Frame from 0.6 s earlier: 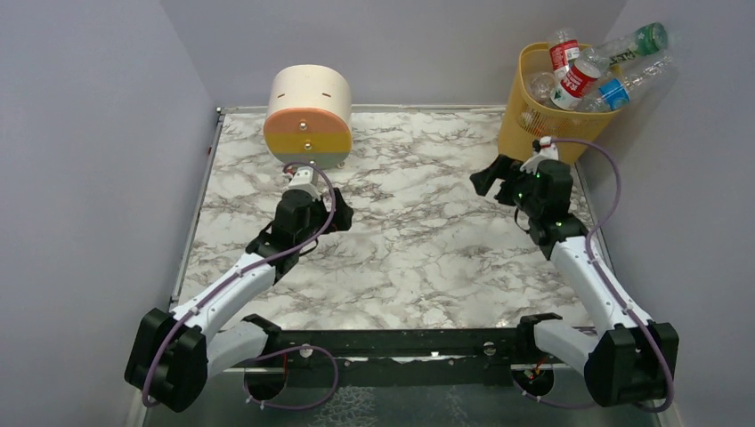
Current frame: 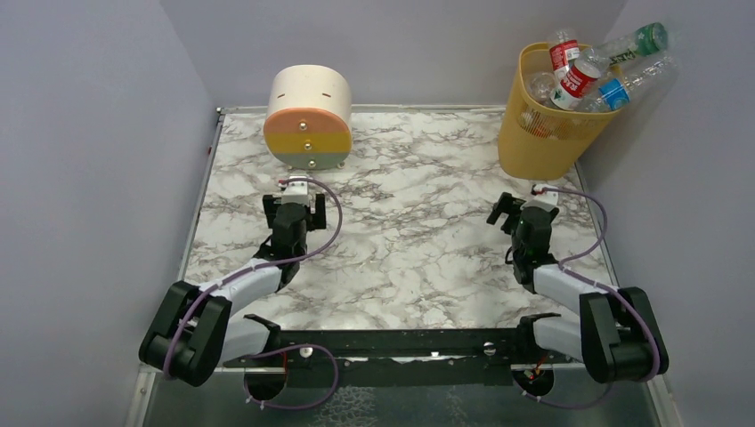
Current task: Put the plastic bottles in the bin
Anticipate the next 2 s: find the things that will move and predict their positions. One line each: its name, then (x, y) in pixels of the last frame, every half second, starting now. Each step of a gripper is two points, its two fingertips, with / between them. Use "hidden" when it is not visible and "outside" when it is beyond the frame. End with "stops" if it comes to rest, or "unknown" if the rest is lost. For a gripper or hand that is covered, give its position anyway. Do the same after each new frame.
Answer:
robot's left gripper: (282, 205)/(316, 204) (267, 206)/(299, 206) (266, 198)/(298, 200) (272, 196)/(304, 200) (273, 195)/(304, 200)
robot's right gripper: (497, 204)/(528, 213) (495, 194)/(526, 203) (485, 194)/(516, 197) (479, 200)/(511, 199) (479, 199)/(511, 198)

